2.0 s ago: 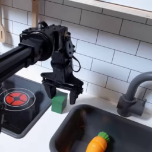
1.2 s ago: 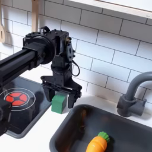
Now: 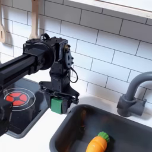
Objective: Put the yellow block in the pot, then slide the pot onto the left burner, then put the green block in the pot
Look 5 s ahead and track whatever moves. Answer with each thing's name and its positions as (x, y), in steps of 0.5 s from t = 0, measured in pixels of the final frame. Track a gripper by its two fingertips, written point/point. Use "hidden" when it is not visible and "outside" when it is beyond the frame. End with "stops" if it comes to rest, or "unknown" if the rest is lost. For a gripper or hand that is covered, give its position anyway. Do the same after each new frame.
green block: (58, 103) (57, 100) (53, 86) (45, 75) (26, 64) (11, 57) hidden hidden hidden hidden hidden
gripper: (56, 104)/(65, 107) (55, 101)/(64, 104) (53, 86)/(61, 88) (45, 75)/(54, 77) (25, 64)/(34, 65) (7, 58)/(16, 59) outside outside outside outside outside

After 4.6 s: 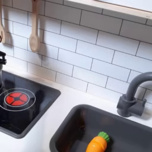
gripper: outside outside outside outside/(2, 64) outside/(9, 63) (9, 57)/(24, 62) (14, 49)/(29, 53) (12, 38)/(27, 41) (12, 38)/(27, 41) (13, 44)/(27, 47) (16, 42)/(31, 45)

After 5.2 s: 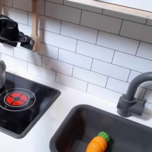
wooden spoon: (35, 25) (35, 25) (35, 25) (35, 25) (35, 25) (35, 25) (37, 26) (38, 26) (39, 25) (39, 23) (39, 24)
gripper: (18, 41)/(32, 44) (21, 38)/(36, 40) (28, 36)/(42, 38) (28, 31)/(42, 34) (29, 27)/(43, 29) (32, 25)/(46, 29) (36, 30)/(43, 31) (38, 31)/(43, 32) (39, 28)/(43, 29) (39, 25)/(43, 26) (38, 23)/(42, 24)

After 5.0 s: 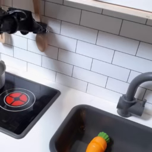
wooden spoon: (39, 24) (36, 23) (34, 23) (33, 22) (33, 22) (30, 21) (28, 21) (25, 21) (14, 21) (6, 22) (1, 23)
gripper: (38, 23)/(42, 24) (34, 21)/(38, 21) (33, 21)/(37, 21) (32, 21)/(36, 21) (32, 20)/(36, 20) (29, 18)/(33, 18) (26, 16)/(30, 16) (24, 15)/(29, 16) (10, 18)/(14, 19) (0, 20)/(5, 21) outside/(1, 20)

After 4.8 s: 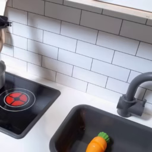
gripper: outside/(2, 21) outside outside outside outside outside outside outside outside outside outside

